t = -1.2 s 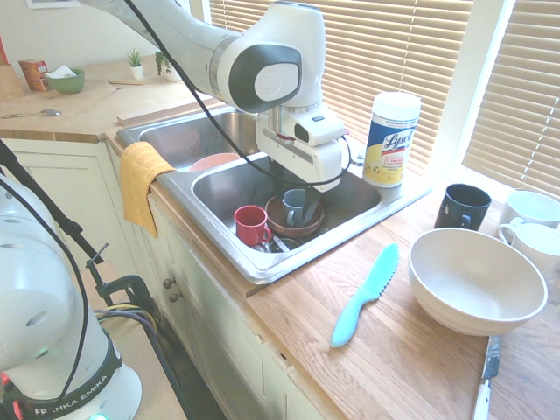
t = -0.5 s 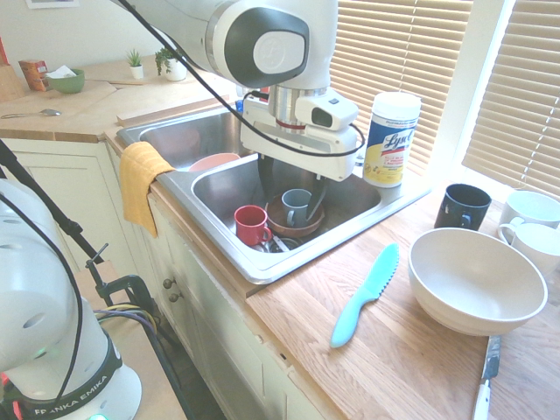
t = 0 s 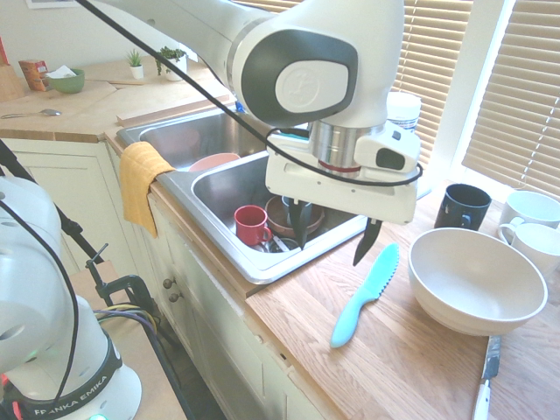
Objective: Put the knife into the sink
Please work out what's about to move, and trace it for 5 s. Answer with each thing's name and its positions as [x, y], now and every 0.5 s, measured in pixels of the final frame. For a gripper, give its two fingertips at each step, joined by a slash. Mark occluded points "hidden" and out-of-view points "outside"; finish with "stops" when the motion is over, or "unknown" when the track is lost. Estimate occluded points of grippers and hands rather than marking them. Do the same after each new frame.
turquoise plastic knife: [366, 293] [366, 293] [366, 293] [366, 293] [365, 293] [363, 293] [365, 288] [371, 243] [336, 199] [306, 181] hidden
gripper: [355, 258]/[306, 244] [378, 290]/[330, 274] [380, 308]/[336, 288] [378, 309]/[335, 288] [372, 307]/[341, 293] [363, 303]/[349, 296] [362, 300]/[356, 297] [368, 255]/[362, 252] [335, 194]/[330, 192] [283, 194]/[280, 191] [281, 227]/[278, 224]

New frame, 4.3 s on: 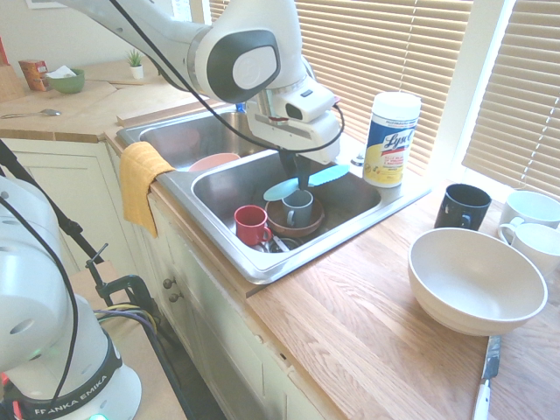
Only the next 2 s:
gripper: [299, 185]/[295, 183] [281, 212]/[278, 209] [280, 238]/[277, 236] [273, 260]/[271, 257] [273, 264]/[269, 259]

